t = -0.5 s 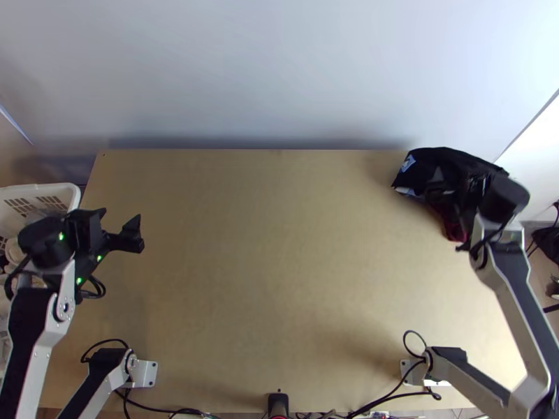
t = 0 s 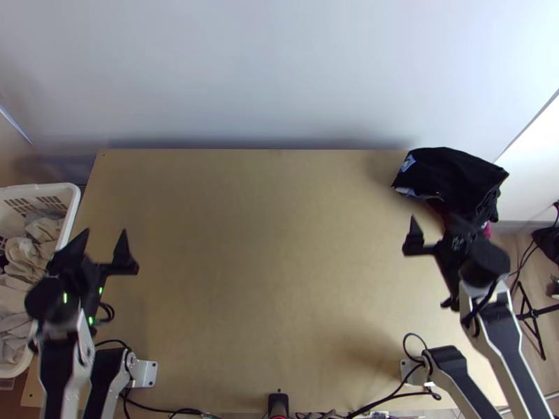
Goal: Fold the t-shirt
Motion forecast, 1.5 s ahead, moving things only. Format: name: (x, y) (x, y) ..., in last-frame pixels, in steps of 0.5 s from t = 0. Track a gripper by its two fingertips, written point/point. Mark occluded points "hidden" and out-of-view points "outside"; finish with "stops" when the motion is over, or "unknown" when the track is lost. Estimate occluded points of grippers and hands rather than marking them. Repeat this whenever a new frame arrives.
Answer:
robot's left gripper: (89, 229)/(127, 230) (86, 246)/(124, 245) (103, 257)/(139, 262) (107, 259)/(142, 265)
robot's right gripper: (410, 217)/(449, 213) (419, 248)/(459, 248) (416, 254)/(453, 256) (415, 255)/(452, 257)

